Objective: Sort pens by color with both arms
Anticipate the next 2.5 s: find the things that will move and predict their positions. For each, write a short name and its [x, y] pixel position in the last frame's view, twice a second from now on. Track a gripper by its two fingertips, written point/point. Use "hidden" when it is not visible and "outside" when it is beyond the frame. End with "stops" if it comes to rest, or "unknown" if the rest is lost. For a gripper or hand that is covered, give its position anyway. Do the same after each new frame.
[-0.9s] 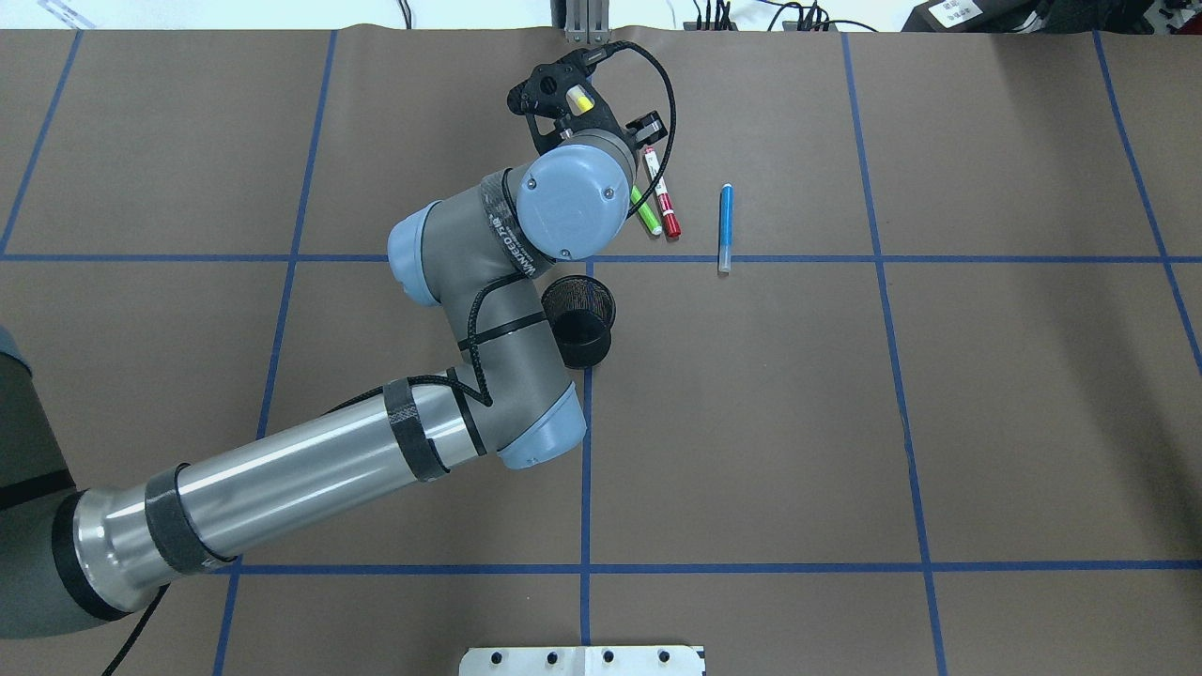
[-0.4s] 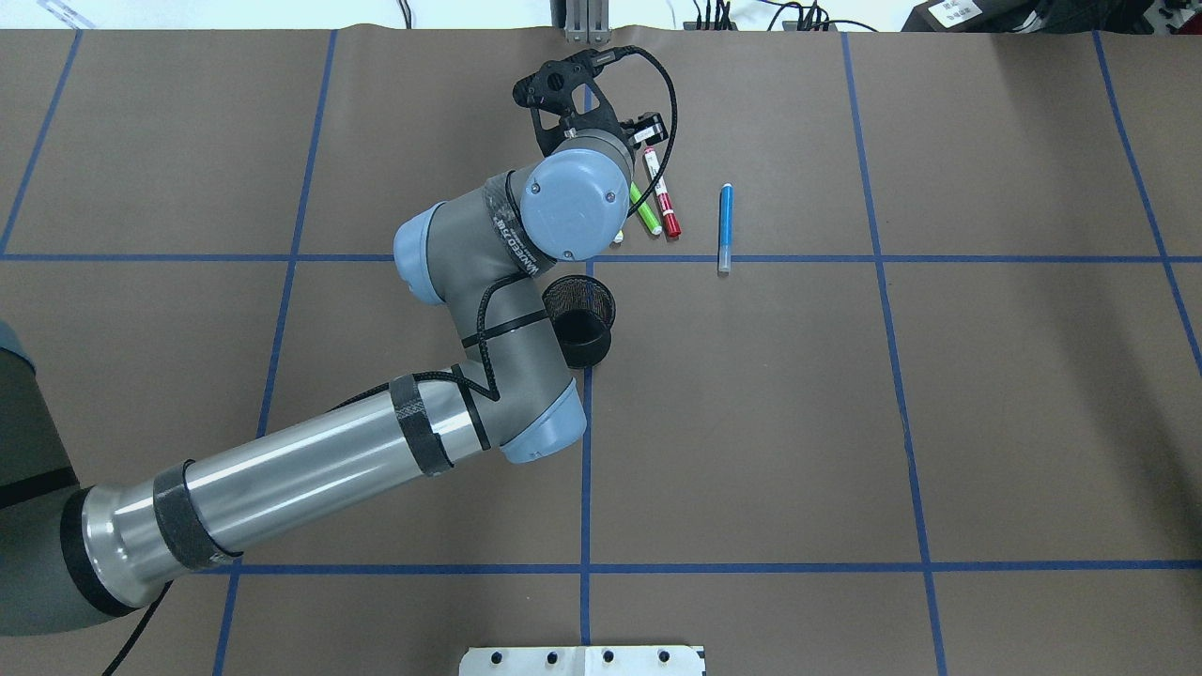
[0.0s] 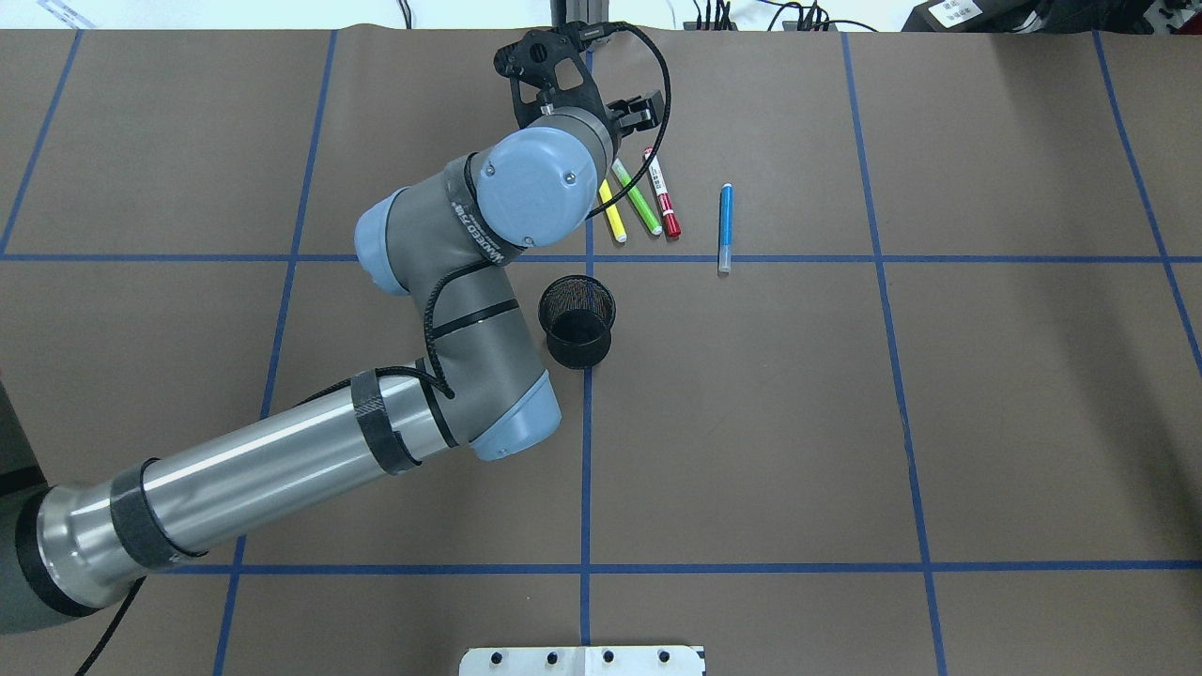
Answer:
robot's left gripper: [561, 127]/[633, 104] [407, 110]/[488, 98] [170, 102]/[261, 97] outside/[83, 94] outside outside

